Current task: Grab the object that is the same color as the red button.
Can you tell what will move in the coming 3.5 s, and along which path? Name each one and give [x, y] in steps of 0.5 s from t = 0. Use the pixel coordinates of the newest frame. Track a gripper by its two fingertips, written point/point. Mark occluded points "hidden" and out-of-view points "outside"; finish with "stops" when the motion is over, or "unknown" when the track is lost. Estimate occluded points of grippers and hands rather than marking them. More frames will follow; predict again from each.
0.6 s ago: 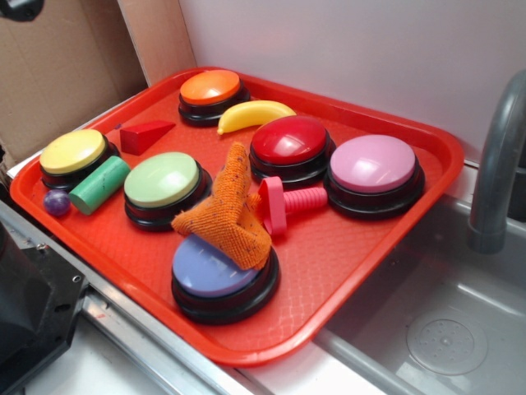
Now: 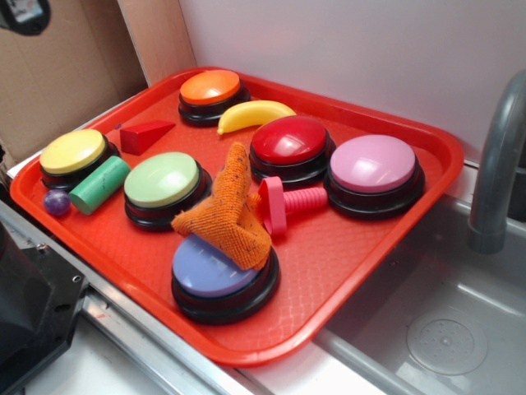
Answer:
red wedge block: [143, 136] [143, 136] [143, 136] [143, 136] [142, 128] [140, 105] [137, 83] [167, 42]
robot's right gripper: [2, 17]/[41, 31] [68, 43]/[103, 61] [91, 72]/[128, 89] [105, 115]/[141, 129] [117, 141]/[151, 154] [123, 142]/[149, 151] [122, 89]/[155, 100] [153, 54]/[188, 60]

